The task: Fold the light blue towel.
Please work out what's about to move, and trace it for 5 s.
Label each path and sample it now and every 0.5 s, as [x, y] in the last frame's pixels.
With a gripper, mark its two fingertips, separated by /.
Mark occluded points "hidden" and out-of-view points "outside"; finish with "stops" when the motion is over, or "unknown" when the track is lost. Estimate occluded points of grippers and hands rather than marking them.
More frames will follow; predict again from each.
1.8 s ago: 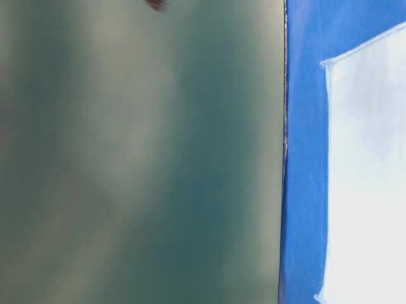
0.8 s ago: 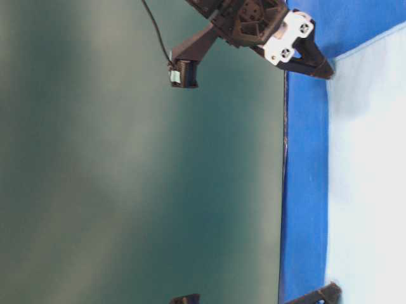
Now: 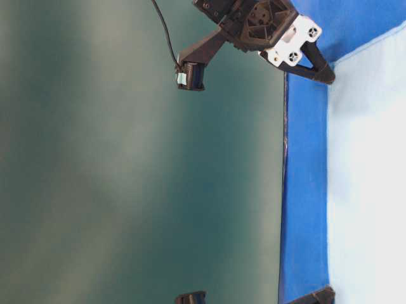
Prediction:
light blue towel: [377, 174] [379, 173] [381, 172] [385, 170] [392, 169] [398, 168] [398, 168] [398, 168] [398, 168] [397, 169] [351, 168]
right gripper: [334, 80]/[331, 82] [334, 73]/[332, 74] [335, 66]/[333, 67] [349, 52]/[347, 54] [380, 30]/[380, 32] [401, 16]/[400, 18] [375, 35]/[370, 41] [377, 45]/[371, 52] [402, 45]/[398, 49] [397, 50]/[394, 52] [303, 36]/[300, 38]

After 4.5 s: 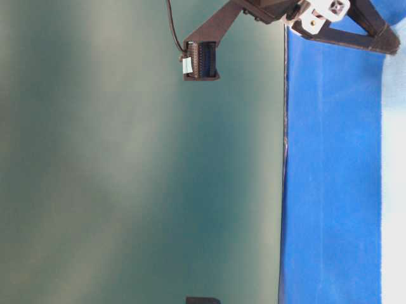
light blue towel: [398, 169] [352, 168] [295, 171] [297, 189] [326, 145] [338, 130] [350, 116] [361, 102] [362, 123] [367, 132] [371, 139]
right gripper: [398, 50]/[396, 52] [305, 36]/[302, 38] [233, 26]/[230, 29] [223, 78]/[221, 80] [206, 139]/[203, 140] [223, 137]/[221, 138] [241, 134]/[239, 136] [259, 132]/[257, 134] [262, 148]/[259, 151] [266, 149]/[262, 153] [226, 116]/[222, 119]
left gripper: outside outside outside [233, 281]/[229, 276] [235, 135]/[227, 128] [288, 127]/[281, 121] [343, 121]/[336, 115] [397, 115]/[390, 110] [404, 159]/[392, 154] [402, 159]/[366, 154] [263, 227]/[247, 207]

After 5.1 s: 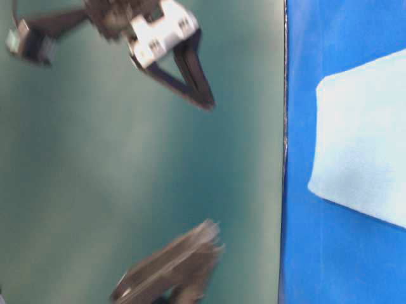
light blue towel: [371, 139] [371, 139] [371, 139] [371, 139] [371, 139] [371, 141] [365, 139] [357, 135] [355, 132] [376, 129] [385, 127]
right gripper: [214, 106]/[209, 109] [186, 21]/[182, 23] [187, 26]/[182, 29] [231, 60]/[227, 63] [309, 86]/[305, 91] [326, 99]/[323, 102] [312, 97]/[310, 100] [295, 91]/[293, 93] [292, 80]/[290, 82] [341, 55]/[338, 58] [379, 53]/[375, 57]
left gripper: [223, 246]/[214, 222] outside [185, 291]/[178, 288] [229, 231]/[223, 225] [304, 185]/[299, 181] [323, 188]/[319, 185] [311, 188]/[308, 185] [295, 184]/[291, 181] [293, 186]/[290, 182] [362, 201]/[357, 195] [398, 209]/[397, 204]

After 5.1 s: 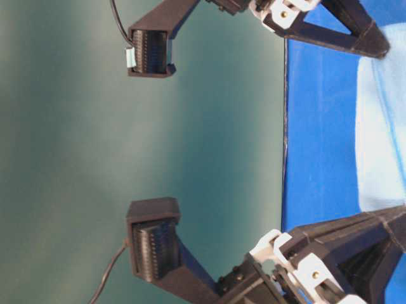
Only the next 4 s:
right gripper: [388, 53]/[384, 56] [374, 55]/[364, 60] [363, 56]/[348, 63] outside outside outside outside outside outside
left gripper: [405, 210]/[405, 206] [394, 230]/[374, 217] [385, 246]/[349, 225] outside outside outside outside outside outside

